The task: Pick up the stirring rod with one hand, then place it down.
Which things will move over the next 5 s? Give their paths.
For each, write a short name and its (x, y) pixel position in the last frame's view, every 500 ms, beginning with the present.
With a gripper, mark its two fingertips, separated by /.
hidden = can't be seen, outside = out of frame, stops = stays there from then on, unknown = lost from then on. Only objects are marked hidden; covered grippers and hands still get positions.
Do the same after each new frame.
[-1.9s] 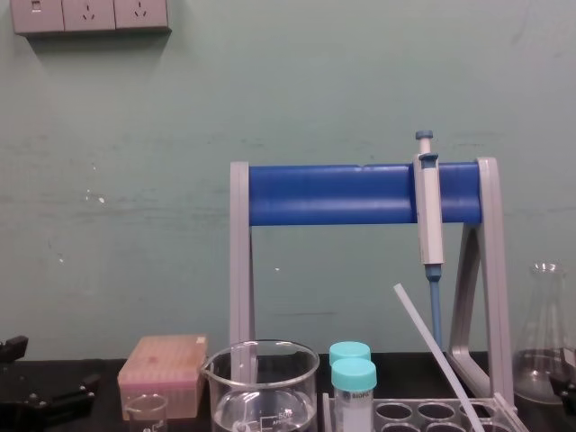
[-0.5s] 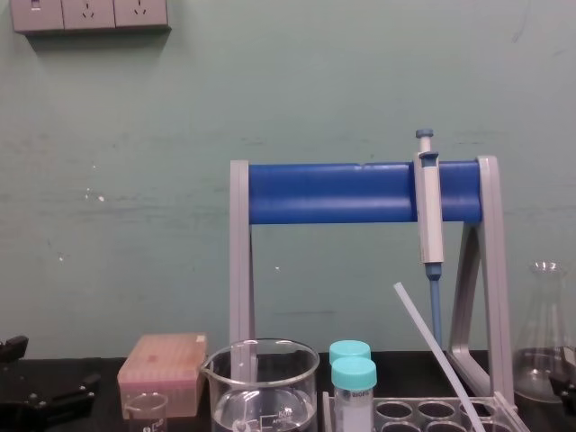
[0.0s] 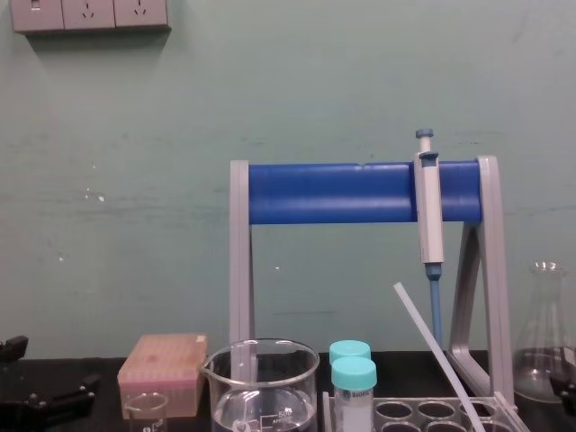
right black gripper: (553, 382)/(574, 348) (553, 382)/(574, 348) (550, 375)/(574, 339) (525, 341)/(565, 297) (455, 326)/(510, 277) (419, 330)/(466, 296) (395, 336)/(436, 312) (389, 344)/(429, 322) (389, 344)/(426, 325) (396, 342)/(422, 328) (406, 338)/(418, 331)

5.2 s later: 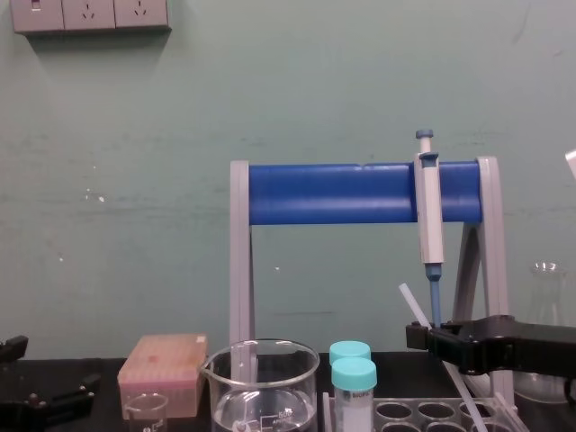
white stirring rod: (457, 384) (458, 361) (449, 211) (484, 260) stops
right black gripper: (409, 337)/(417, 332) (413, 308)/(420, 304) (417, 150)/(425, 147) (448, 195)/(457, 190) stops

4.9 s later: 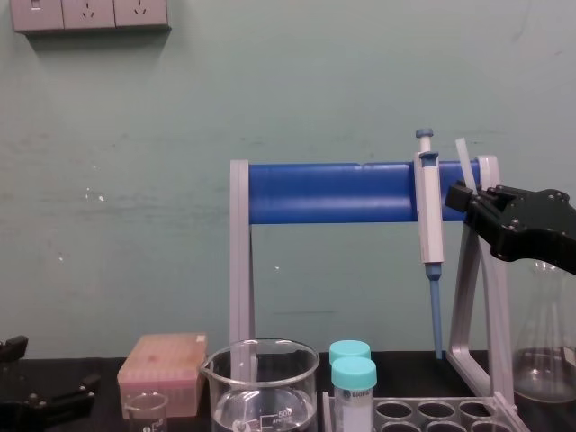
white stirring rod: (486, 261) (486, 261) (486, 261) (486, 261) (486, 261) (484, 261) (471, 259) (460, 262) (457, 282) (457, 300) (454, 323)
right black gripper: (450, 196)/(459, 191) (450, 196)/(459, 191) (450, 196)/(459, 191) (450, 196)/(459, 191) (450, 196)/(459, 191) (448, 196)/(457, 191) (435, 196)/(445, 190) (424, 200)/(434, 193) (419, 220)/(429, 213) (417, 238)/(427, 231) (414, 260)/(424, 253)

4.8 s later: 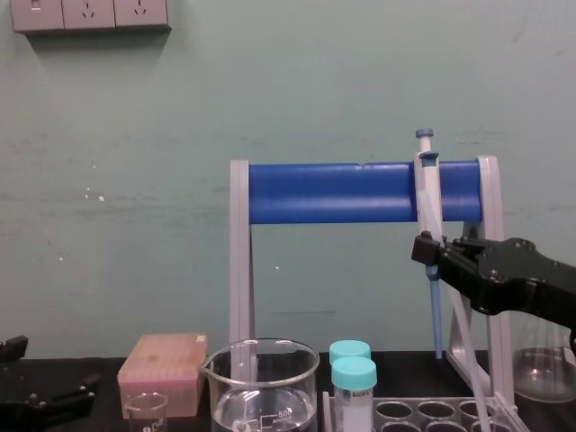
white stirring rod: (455, 312) (453, 339) (453, 365) (454, 374) (451, 384) stops
right black gripper: (416, 248)/(426, 242) (412, 277)/(421, 271) (407, 306)/(416, 300) (406, 318)/(415, 311) (402, 318)/(413, 307) (391, 324)/(417, 302) (388, 303)/(423, 277) (438, 257)/(489, 235) (489, 304)/(547, 287) (501, 351)/(558, 335) (501, 351)/(557, 335)

